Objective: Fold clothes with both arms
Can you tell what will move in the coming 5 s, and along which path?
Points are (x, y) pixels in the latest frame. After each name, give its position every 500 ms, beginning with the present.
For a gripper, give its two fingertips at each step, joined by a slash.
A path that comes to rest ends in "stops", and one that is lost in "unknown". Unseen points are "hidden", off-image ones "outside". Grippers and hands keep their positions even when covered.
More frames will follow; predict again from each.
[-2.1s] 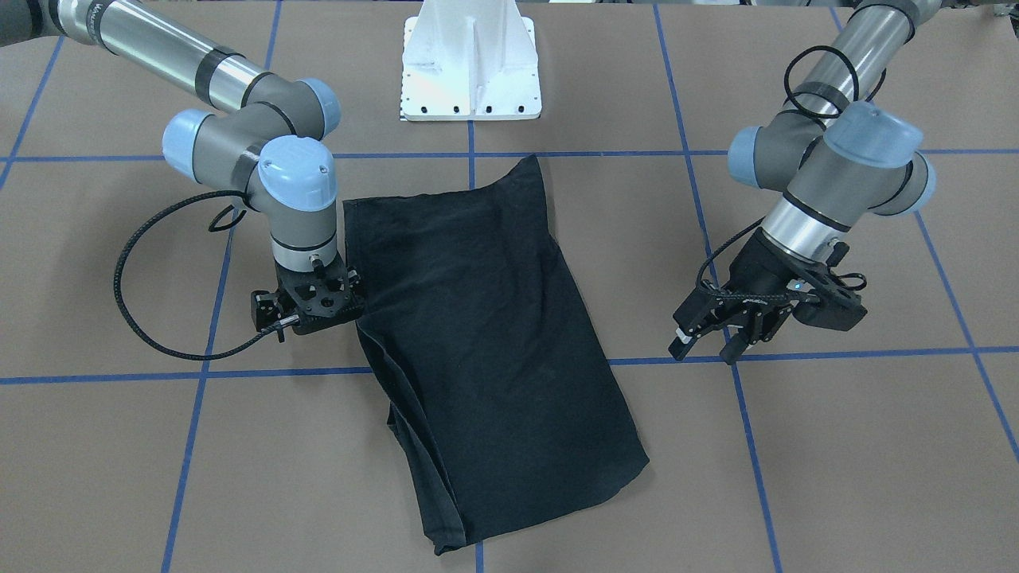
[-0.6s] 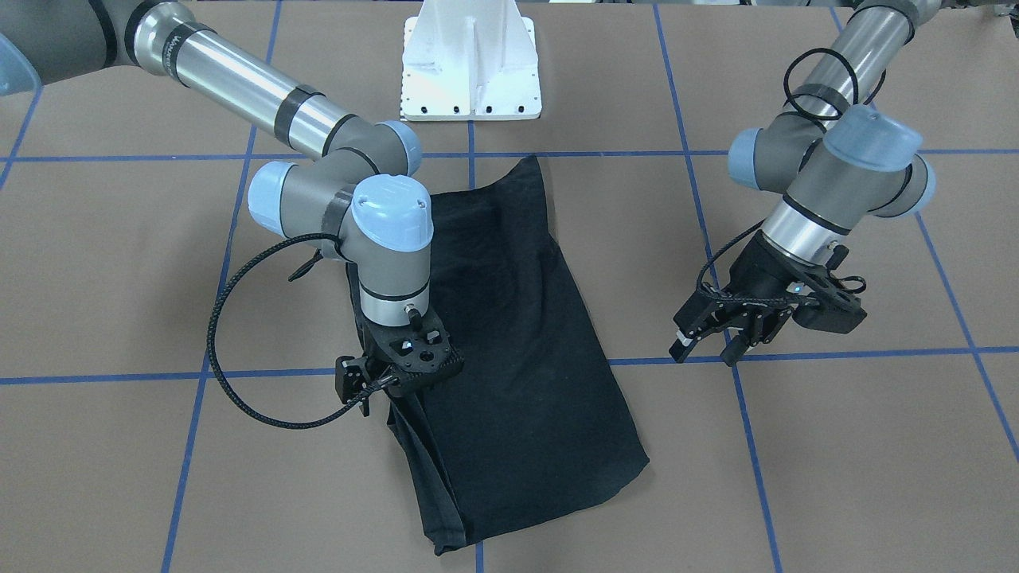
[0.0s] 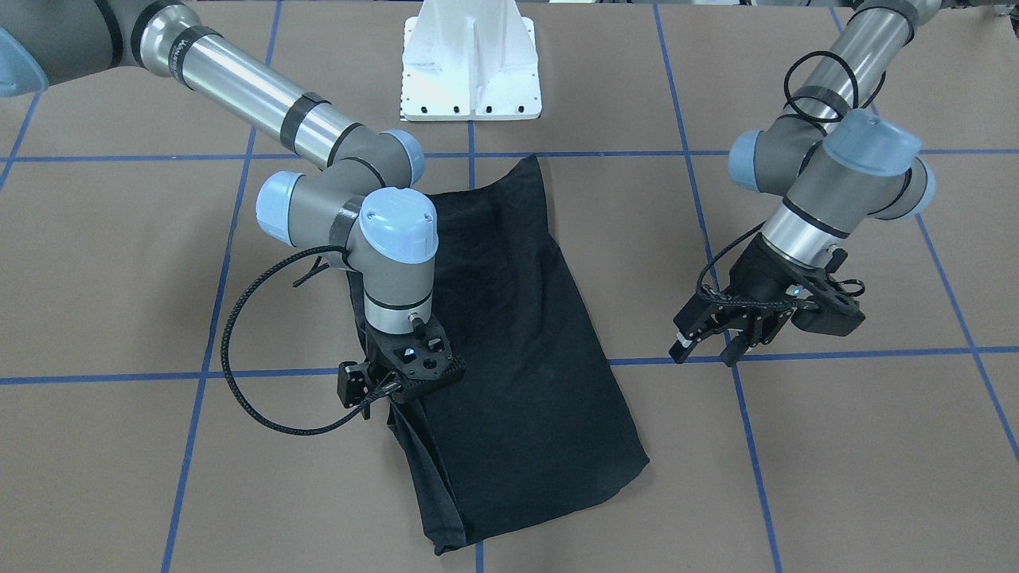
robot's left gripper: (723, 363)/(676, 360) (721, 362)/(674, 358) (718, 362)/(671, 358) (715, 363)/(668, 358) (712, 363)/(664, 358) (703, 355)/(655, 347) (673, 287)/(629, 274) (627, 233)/(591, 227) (561, 194)/(528, 195) (549, 175)/(517, 177) (542, 172)/(514, 174)
robot's right gripper: (424, 391)/(367, 414) (423, 390)/(366, 413) (410, 393)/(353, 415) (378, 410)/(318, 432) (321, 430)/(256, 455) (349, 430)/(282, 458) (383, 383)/(318, 406) (380, 313)/(320, 326) (370, 279)/(315, 285) (377, 262)/(323, 266) (377, 258)/(324, 262)

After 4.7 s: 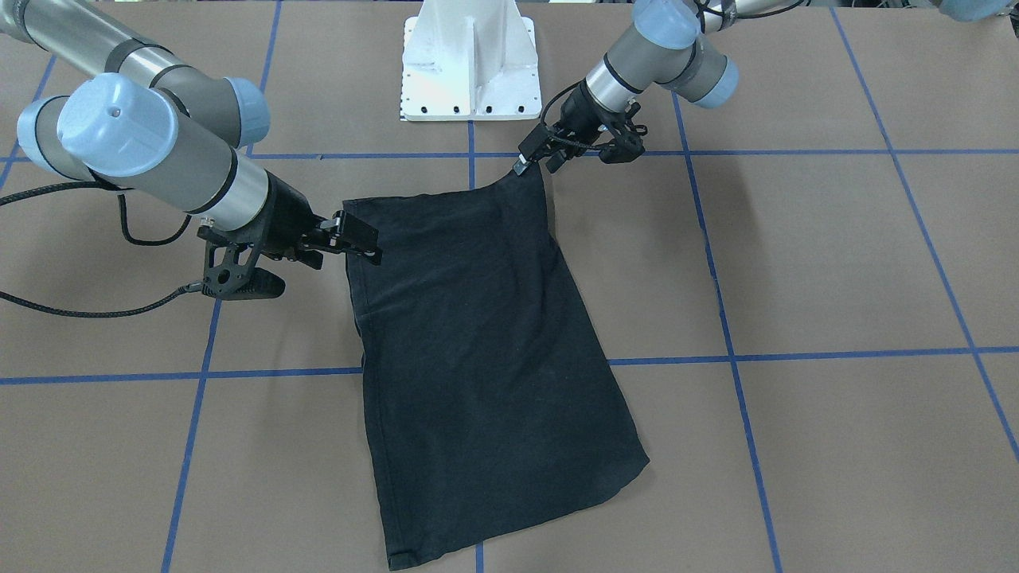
robot's left gripper: (545, 172)/(515, 174) (536, 173)/(516, 175) (529, 176)/(522, 177) (528, 180)/(527, 180) (526, 174)/(525, 174) stops
robot's right gripper: (377, 258)/(324, 263) (377, 257)/(323, 262) (378, 256)/(324, 261) (399, 246)/(347, 247) (412, 228)/(363, 224) (400, 211)/(350, 204) (388, 211)/(337, 208) (390, 205)/(340, 204) (385, 207)/(335, 204) stops

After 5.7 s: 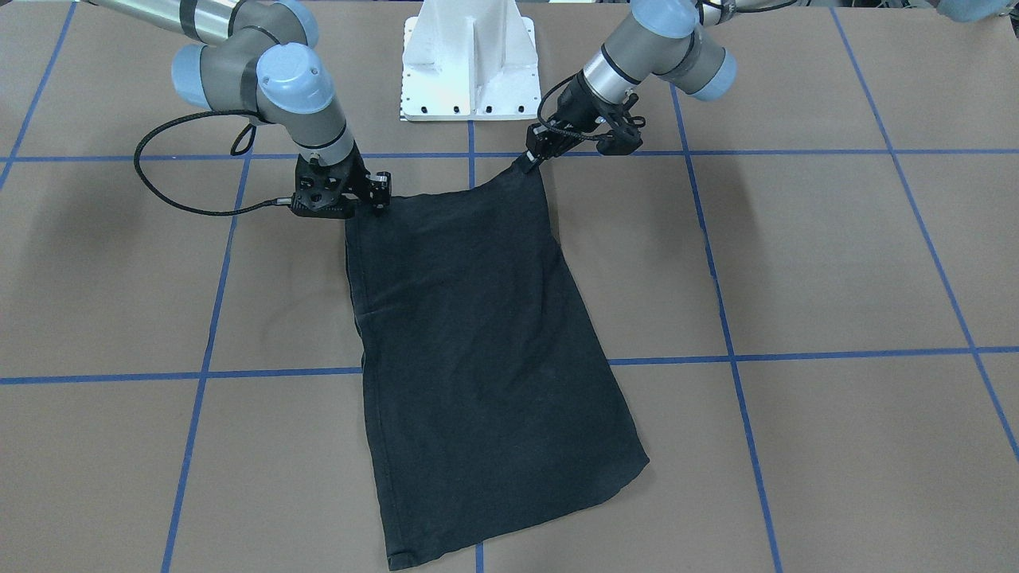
black garment: (481, 364) (481, 364) (482, 363) (480, 337) (475, 289) (475, 279) (476, 269) (479, 295) (483, 322) (486, 330) (490, 340)
robot's left gripper: (523, 171)/(522, 171) (522, 170)/(522, 170) (525, 170)/(524, 170) (541, 151)/(540, 151) (535, 108)/(534, 108) (530, 83)/(529, 83) (556, 112)/(556, 111) (563, 206)/(562, 206) (595, 302)/(594, 302) (600, 346)/(599, 346) (606, 371)/(605, 371)
robot's right gripper: (375, 212)/(347, 211) (367, 212)/(358, 212) (369, 207)/(368, 207) (373, 171)/(372, 171) (382, 104)/(381, 104) (387, 85)/(386, 85) (366, 130)/(365, 130) (363, 207)/(362, 207) (371, 290)/(370, 290) (369, 349)/(368, 349) (374, 371)/(373, 371)

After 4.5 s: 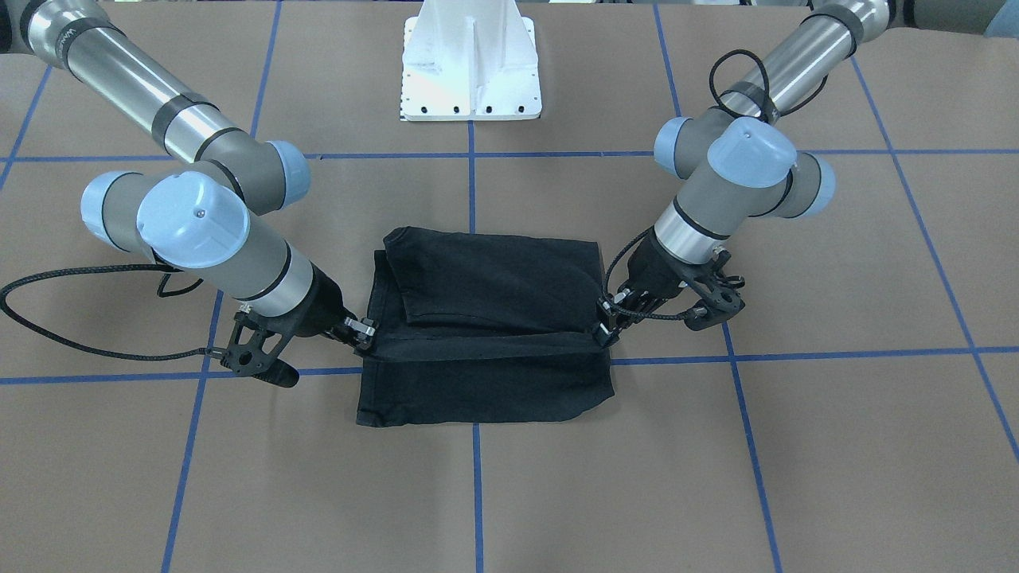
black garment: (486, 329) (490, 339) (494, 349) (498, 359) stops
robot's left gripper: (601, 342)/(600, 342) (605, 369)/(604, 369) (619, 399)/(614, 403) (667, 409)/(632, 434) (687, 417)/(649, 441) (691, 417)/(651, 440) (697, 416)/(658, 439) stops
robot's right gripper: (369, 346)/(368, 346) (374, 371)/(373, 370) (380, 381)/(361, 374) (389, 387)/(339, 369) (436, 361)/(381, 357) (462, 332)/(409, 350) (456, 329)/(413, 348) (445, 340)/(426, 349) (442, 350)/(424, 357) (444, 345)/(427, 353) (434, 348)/(433, 348)

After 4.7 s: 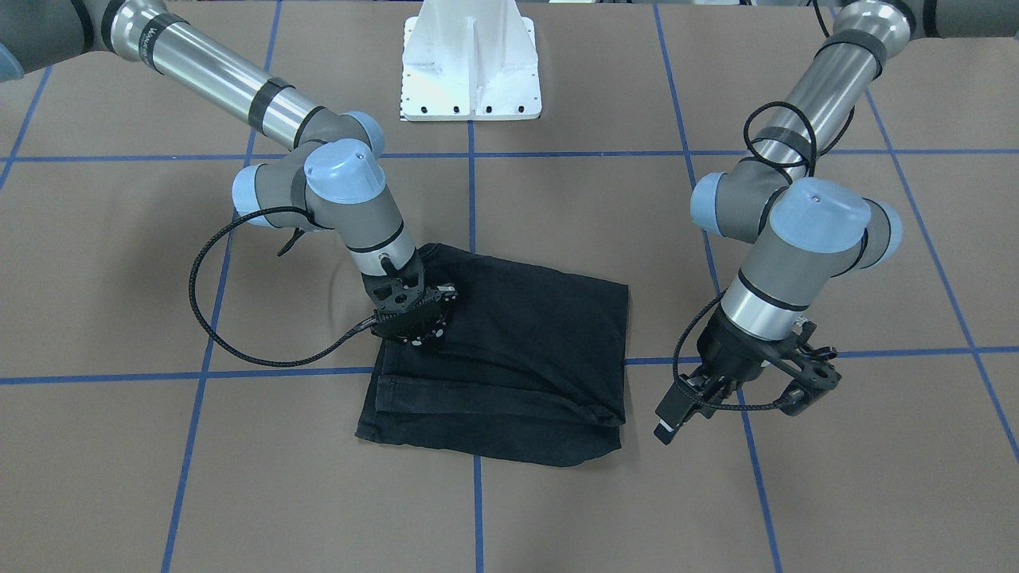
robot's left gripper: (702, 415)/(663, 438) (701, 415)/(662, 438) (700, 415)/(661, 438) (699, 415)/(660, 437) (712, 419)/(670, 438) (846, 418)/(793, 424) (1007, 413)/(934, 403) outside/(1006, 365) outside/(1009, 341) outside outside
robot's right gripper: (441, 346)/(428, 351) (433, 351)/(432, 351) (417, 368)/(417, 368) (417, 370)/(403, 375) (399, 376)/(339, 395) (289, 398)/(218, 411) (85, 352)/outside outside outside outside outside

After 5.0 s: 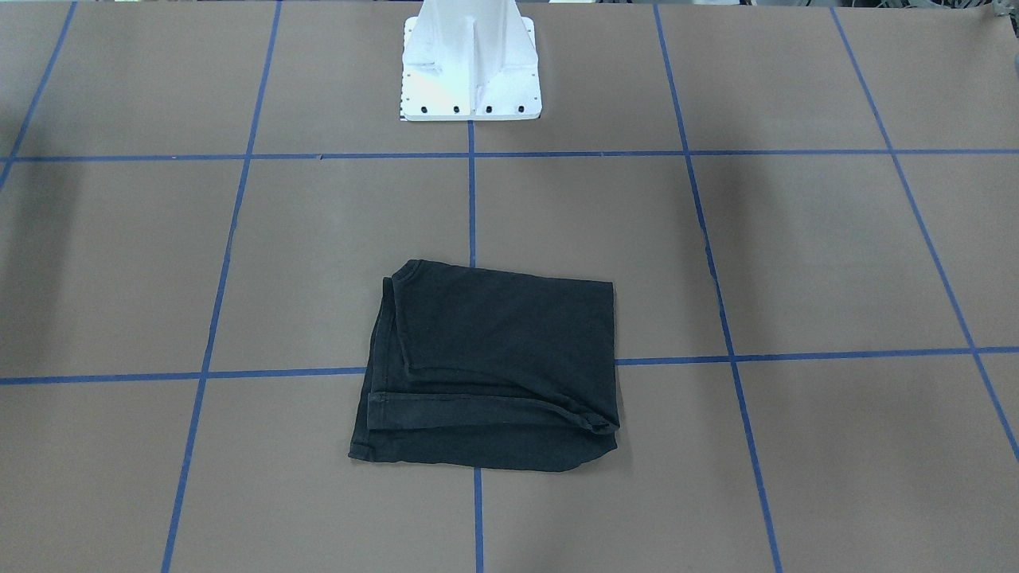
robot's left gripper: outside outside/(1006, 196) outside/(1004, 208) outside/(1006, 209) outside/(1012, 209) stops

